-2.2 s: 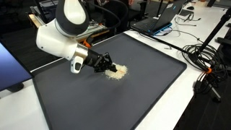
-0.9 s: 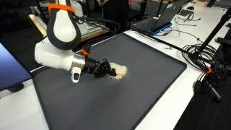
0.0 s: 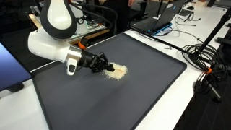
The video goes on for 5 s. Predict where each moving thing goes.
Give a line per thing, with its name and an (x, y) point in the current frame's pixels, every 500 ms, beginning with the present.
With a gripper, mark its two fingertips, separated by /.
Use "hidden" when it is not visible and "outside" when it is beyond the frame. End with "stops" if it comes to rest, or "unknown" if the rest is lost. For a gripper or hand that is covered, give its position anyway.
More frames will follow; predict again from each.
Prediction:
thin wooden stick: (116, 69) (113, 61) (112, 58) (112, 56) (111, 54) (111, 54) (110, 52) (112, 51) (115, 50) (115, 52) (118, 52)
gripper: (111, 69)/(112, 67) (106, 59)/(107, 58) (108, 51)/(110, 49) (109, 49)/(110, 48) (107, 48)/(109, 47) (109, 48)/(111, 47) (108, 45)/(109, 45) (110, 45)/(111, 45) (114, 43)/(115, 43) (113, 46)/(114, 45) (114, 49)/(115, 48)

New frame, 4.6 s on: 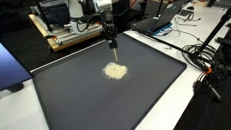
thin wooden stick: (115, 53) (119, 52) (120, 49) (116, 44) (116, 48) (118, 55) (118, 61) (116, 65) (117, 68) stops
gripper: (113, 47)/(114, 46) (115, 49)/(116, 48) (124, 36)/(125, 36) (116, 36)/(117, 36) (114, 41)/(115, 40) (117, 51)/(119, 50) (117, 57)/(118, 56) (115, 61)/(116, 60) (115, 64)/(116, 62) stops

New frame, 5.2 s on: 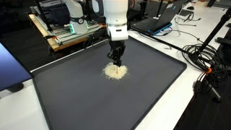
thin wooden stick: (118, 69) (118, 69) (118, 69) (118, 68) (117, 65) (115, 59) (113, 57) (113, 63) (114, 69) (115, 73) (116, 76)
gripper: (116, 65)/(118, 64) (116, 65)/(118, 64) (116, 65)/(118, 64) (117, 63)/(118, 62) (117, 59)/(118, 58) (115, 50)/(116, 49) (110, 52)/(111, 51) (106, 61)/(108, 59) (109, 68)/(111, 66) (110, 72)/(111, 70) (110, 75)/(111, 73)

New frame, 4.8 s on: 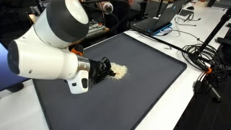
thin wooden stick: (116, 75) (117, 77) (118, 73) (119, 68) (122, 62) (127, 56) (129, 54) (129, 54) (130, 55) (128, 52) (124, 48)
gripper: (110, 74)/(111, 72) (111, 76)/(112, 74) (115, 75)/(117, 73) (120, 69)/(121, 67) (124, 57)/(125, 56) (128, 49)/(129, 48) (131, 48)/(131, 48) (132, 48)/(132, 48) (133, 49)/(133, 49) (130, 47)/(130, 47) (126, 42)/(126, 42)

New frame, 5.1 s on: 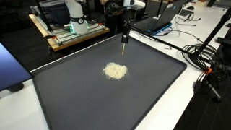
thin wooden stick: (124, 48) (123, 46) (122, 44) (120, 39) (110, 39) (110, 43) (112, 47) (115, 53) (116, 58) (116, 60) (116, 62)
gripper: (125, 41)/(125, 41) (123, 38)/(124, 38) (120, 38)/(121, 37) (119, 33)/(120, 33) (106, 33)/(108, 32) (103, 36)/(105, 35) (109, 42)/(111, 41) (113, 48)/(115, 47) (115, 52)/(116, 52) (115, 55)/(116, 54) (116, 57)/(118, 56)

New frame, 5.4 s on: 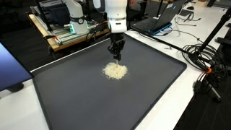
thin wooden stick: (117, 63) (117, 63) (117, 63) (117, 63) (117, 62) (118, 59) (118, 55) (121, 53) (124, 52) (125, 52) (126, 51)
gripper: (116, 59)/(118, 58) (117, 59)/(118, 58) (117, 59)/(118, 58) (117, 59)/(118, 58) (117, 58)/(118, 57) (116, 54)/(117, 53) (119, 49)/(120, 49) (123, 47)/(124, 47) (126, 46)/(126, 46) (128, 46)/(127, 47) (129, 45)/(128, 46)

